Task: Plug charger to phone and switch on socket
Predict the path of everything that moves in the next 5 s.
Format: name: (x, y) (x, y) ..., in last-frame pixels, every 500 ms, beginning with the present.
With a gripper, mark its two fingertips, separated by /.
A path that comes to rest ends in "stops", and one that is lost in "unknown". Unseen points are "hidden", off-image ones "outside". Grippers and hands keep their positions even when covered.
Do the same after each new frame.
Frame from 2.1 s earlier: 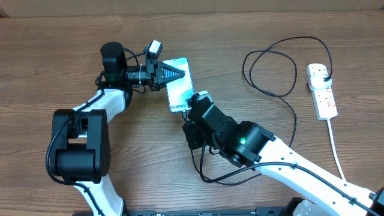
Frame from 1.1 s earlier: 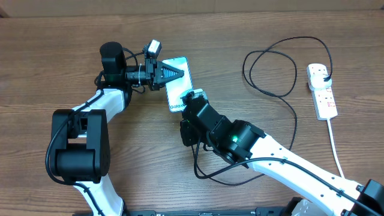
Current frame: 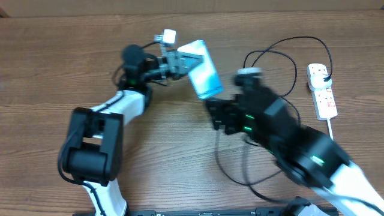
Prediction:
blue-screen Galaxy phone: (201, 69) (201, 103) (196, 92) (199, 96) (201, 100) (203, 104) stops
black charger cable plug: (213, 99) (205, 129) (197, 119) (200, 123) (202, 126) (204, 129) stops
robot's left gripper: (207, 59)/(207, 58) (203, 93)/(203, 93) (201, 82)/(202, 82) (211, 85)/(211, 85) (205, 97)/(207, 95) (206, 97)/(209, 95) (205, 98)/(211, 94) (204, 100)/(212, 97) (203, 99)/(213, 97) (201, 100)/(215, 96) (199, 101)/(218, 95)
robot's right gripper: (211, 102)/(238, 98) (251, 91)/(288, 92) (221, 83)/(256, 85) (223, 87)/(258, 89) (223, 87)/(258, 88) (225, 86)/(260, 88) stops

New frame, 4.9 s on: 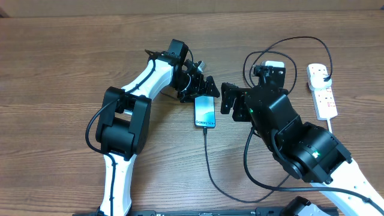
robot's left gripper: (199, 100)/(218, 95) (196, 102)/(216, 96) (195, 102)/(216, 95) (193, 102)/(215, 96) (190, 102)/(213, 97) (186, 104)/(209, 99) (148, 91)/(176, 89) (90, 101)/(133, 101) (80, 111)/(125, 110) (59, 135)/(109, 135) (30, 169)/(83, 163)
robot's right gripper: (226, 87)/(261, 89) (226, 87)/(261, 89) (226, 87)/(261, 89) (224, 87)/(260, 89) (222, 87)/(257, 89) (225, 87)/(260, 89) (306, 80)/(312, 84) (334, 92)/(334, 92) (348, 85)/(348, 85) (337, 94)/(337, 94) (338, 90)/(338, 90)

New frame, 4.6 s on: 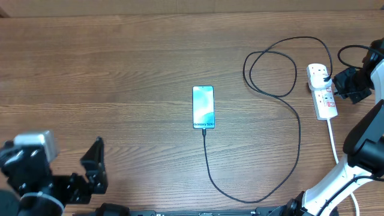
robot's left gripper: (53, 140)/(103, 138) (28, 175)/(81, 169) (24, 184)/(79, 178) (24, 184)/(79, 178) (26, 185)/(80, 179) (34, 214)/(86, 206) outside outside outside outside outside
robot's right gripper: (338, 93)/(338, 93) (337, 89)/(337, 89) (335, 86)/(335, 86) (333, 87)/(333, 87) (329, 90)/(329, 90) (368, 65)/(368, 65) outside outside (352, 4)/(352, 4) (320, 21)/(320, 21) (303, 26)/(305, 25)

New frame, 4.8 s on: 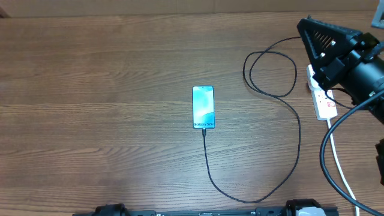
robot's left gripper: outside (37, 210)/(85, 203) (69, 139)/(109, 137) (90, 123)/(122, 120) (98, 127)/(128, 123) stops
robot's right gripper: (302, 24)/(303, 24) (317, 32)/(320, 31) (320, 35)/(324, 33) (320, 34)/(325, 33) (339, 48)/(345, 46) (365, 71)/(374, 66) (380, 96)/outside (368, 107)/(381, 96) (374, 199)/outside (338, 148)/(381, 128) (313, 96)/(353, 98)

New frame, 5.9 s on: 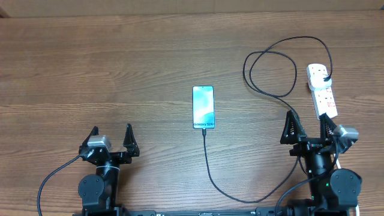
robot's right gripper: (291, 112)/(322, 114) (289, 113)/(320, 113) (288, 115)/(318, 116) (289, 116)/(318, 121) (289, 117)/(317, 122) (285, 119)/(317, 121) stops

